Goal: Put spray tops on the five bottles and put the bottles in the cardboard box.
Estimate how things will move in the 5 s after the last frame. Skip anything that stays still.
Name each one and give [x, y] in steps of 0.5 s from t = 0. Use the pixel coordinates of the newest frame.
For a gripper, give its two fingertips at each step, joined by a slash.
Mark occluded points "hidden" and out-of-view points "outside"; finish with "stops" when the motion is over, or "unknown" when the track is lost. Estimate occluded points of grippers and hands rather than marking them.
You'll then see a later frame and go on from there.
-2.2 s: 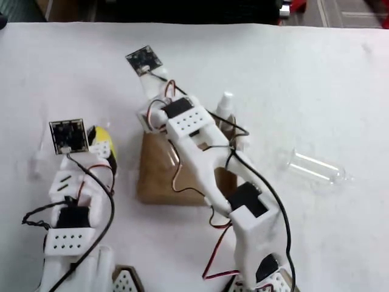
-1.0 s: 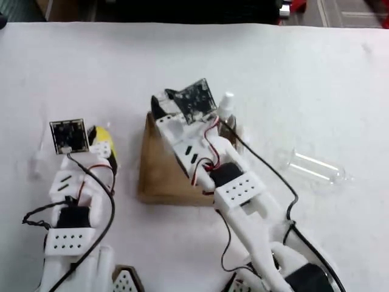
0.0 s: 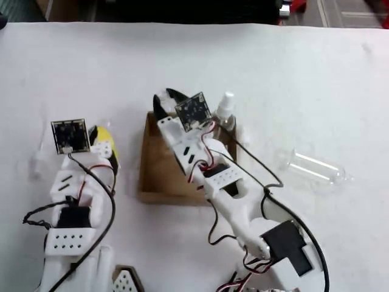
clear plastic bottle: [171, 119] [171, 121] [174, 125] [178, 130] [178, 132] [179, 131] [181, 130] [179, 130] [174, 127] stops
right gripper: [155, 94]/[167, 88] [155, 97]/[166, 91] [158, 99]/[174, 90] [162, 100]/[184, 88] [170, 90]/[185, 82] [187, 113]/[194, 109] [192, 143]/[199, 139] [188, 144]/[194, 140] [183, 143]/[190, 139] [181, 144]/[188, 140] [189, 135]/[196, 131]

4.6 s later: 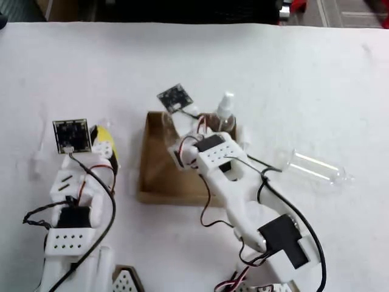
left gripper: [95, 125]/[100, 126] [94, 124]/[98, 124] [66, 123]/[72, 123] outside [15, 157]/[23, 159] [26, 171]/[46, 181] [21, 156]/[50, 151] [17, 155]/[37, 147] [18, 155]/[36, 145] [24, 158]/[42, 146] [30, 163]/[46, 152]
right gripper: [181, 144]/[187, 140] [191, 133]/[198, 129] [261, 136]/[267, 136] [271, 142]/[276, 143] [270, 141]/[275, 142] [268, 141]/[273, 141] [264, 141]/[269, 141] stops

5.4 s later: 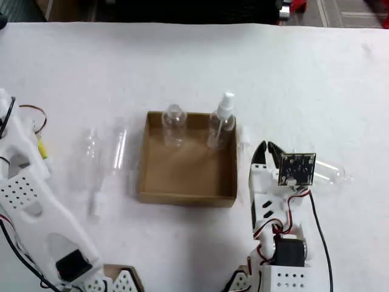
white spray top: [41, 153] hidden hidden hidden [79, 58] [78, 90] [115, 80] [140, 41] [153, 36] [157, 38] [157, 44]
clear plastic bottle: [89, 159] [77, 162] [75, 160] [75, 159] hidden [75, 159] hidden hidden [75, 159] stops
left gripper: [35, 166]/[47, 158] [0, 145]/[9, 138] outside [36, 42]/[42, 40] [75, 59]/[98, 60] [68, 84]/[99, 84] [105, 71]/[130, 72] [132, 38]/[153, 36] [145, 33]/[166, 32] [150, 35]/[171, 34] [149, 41]/[170, 41]
right gripper: [264, 141]/[269, 141] [264, 141]/[269, 141] [264, 141]/[269, 141] [264, 141]/[269, 142] [264, 140]/[268, 141] [264, 137]/[269, 138] [264, 137]/[269, 138] [255, 137]/[260, 137] stops

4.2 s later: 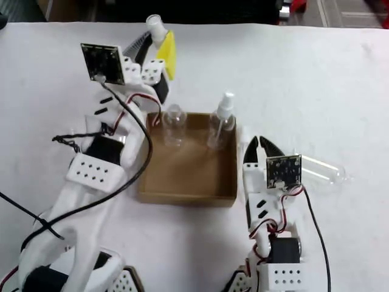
white spray top: [158, 33] [157, 40] [156, 47] [157, 58] [168, 71] [170, 77] [171, 84] [171, 90] [172, 94] [175, 99] [177, 102]
left gripper: [151, 31]/[171, 30] [150, 37]/[170, 37] [148, 44]/[169, 44] [150, 53]/[170, 54] [161, 65]/[180, 68] [164, 71]/[181, 74] [165, 78]/[182, 80] [165, 83]/[182, 86] [166, 88]/[183, 90] [170, 93]/[186, 95] [172, 95]/[188, 98]

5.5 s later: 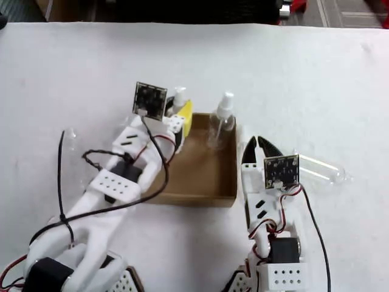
white spray top: [180, 102] [179, 101] [179, 100] [178, 104] [178, 108] [178, 108] [178, 109] [177, 109] hidden hidden hidden
left gripper: [174, 97]/[191, 99] [173, 96]/[189, 99] [173, 95]/[189, 97] [172, 100]/[196, 109] [167, 105]/[196, 118] [149, 106]/[169, 115] [130, 107]/[142, 111] [119, 106]/[124, 107] [177, 86]/[183, 88] [205, 87]/[211, 89] [200, 89]/[206, 91]

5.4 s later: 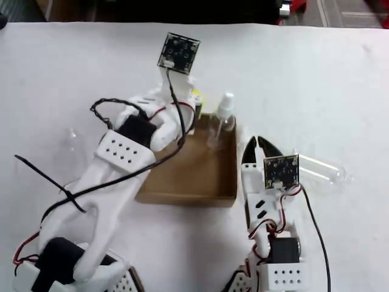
left gripper: [191, 89]/[198, 91] [171, 94]/[177, 96] [162, 121]/[167, 124] [161, 155]/[166, 159] [167, 154]/[171, 157] [172, 153]/[176, 156] [177, 146]/[181, 150] [176, 139]/[180, 142] [174, 137]/[178, 141] [170, 142]/[174, 145] [164, 148]/[168, 151]

